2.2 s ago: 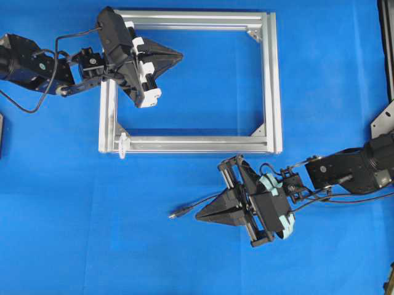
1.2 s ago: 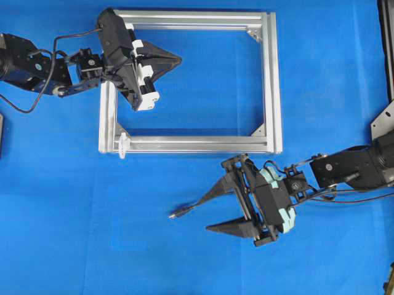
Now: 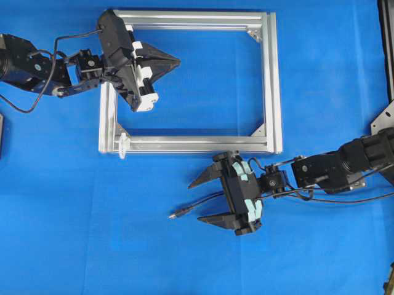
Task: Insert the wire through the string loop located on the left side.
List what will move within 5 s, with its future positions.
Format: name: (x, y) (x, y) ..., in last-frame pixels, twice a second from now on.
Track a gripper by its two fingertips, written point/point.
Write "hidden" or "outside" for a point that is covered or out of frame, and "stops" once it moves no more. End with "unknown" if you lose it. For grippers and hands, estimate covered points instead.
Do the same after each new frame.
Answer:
black wire with plug: (281, 197) (280, 196) (279, 195) (278, 191) (278, 190) (278, 190) (278, 190) (277, 189) (276, 175) (276, 165) (272, 166)
robot's right gripper: (199, 224)/(191, 189) (195, 206)/(195, 206) (194, 206)/(194, 205) (196, 200)/(196, 200) (197, 200)/(196, 199) (197, 200)/(196, 199) (197, 200)/(196, 199) (197, 200)/(196, 199) (193, 172)/(193, 171) (194, 153)/(194, 153) (191, 153)/(191, 153)

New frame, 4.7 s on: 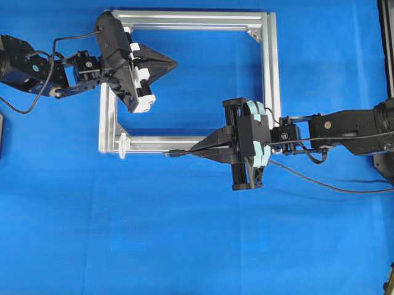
black wire with plug: (276, 164) (269, 167) (263, 171) (261, 172) (261, 171) (260, 171) (260, 171) (252, 171) (245, 173) stops
robot's left gripper: (176, 63)/(177, 65) (176, 63)/(177, 65) (173, 64)/(174, 67) (173, 64)/(174, 67) (173, 64)/(174, 66) (173, 64)/(174, 66) (173, 64)/(174, 67) (173, 64)/(174, 66) (173, 64)/(174, 67) (168, 66)/(169, 68) (125, 74)/(126, 76)
robot's right gripper: (194, 153)/(194, 153) (183, 154)/(183, 153) (161, 153)/(161, 152) (159, 151)/(159, 150) (159, 150)/(159, 150) (159, 150)/(159, 149) (159, 151)/(159, 150) (141, 148)/(141, 148) (127, 147)/(127, 146) stops

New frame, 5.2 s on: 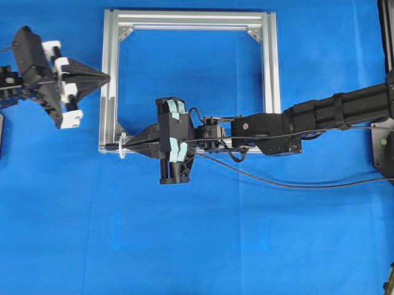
black wire with plug: (245, 173) (245, 173) (245, 173) (245, 173) (245, 173) (245, 173) (245, 173) (245, 174) (245, 177) (243, 180) (239, 182)
robot's left gripper: (108, 77)/(108, 80) (102, 97)/(103, 100) (102, 143)/(102, 145) (106, 130)/(102, 161) (108, 127)/(104, 168) (116, 132)/(113, 170) (116, 132)/(113, 170) (116, 150)/(115, 156) (116, 151)/(115, 157) (116, 153)/(115, 159) (104, 151)/(104, 157)
robot's right gripper: (127, 146)/(127, 146) (127, 146)/(127, 146) (127, 146)/(127, 146) (127, 146)/(127, 145) (127, 146)/(127, 146) (127, 146)/(127, 145) (127, 145)/(127, 144) (127, 146)/(127, 145) (128, 147)/(128, 147) (128, 162)/(130, 124) (127, 163)/(130, 124)

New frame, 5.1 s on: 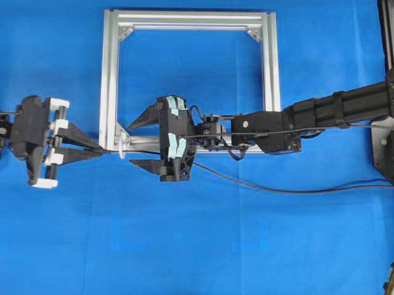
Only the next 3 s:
black wire with plug: (238, 182) (222, 181) (211, 182) (208, 183) (209, 183) (213, 182) (213, 182)
robot's left gripper: (99, 150)/(98, 156) (72, 145)/(70, 152) (39, 128)/(38, 135) (36, 126)/(35, 133) (36, 126)/(34, 133) (39, 108)/(31, 151) (39, 108)/(31, 151)
robot's right gripper: (128, 163)/(130, 124) (128, 163)/(130, 124) (128, 163)/(131, 124) (128, 163)/(130, 124) (128, 163)/(130, 124) (128, 163)/(130, 124) (130, 158)/(132, 115)

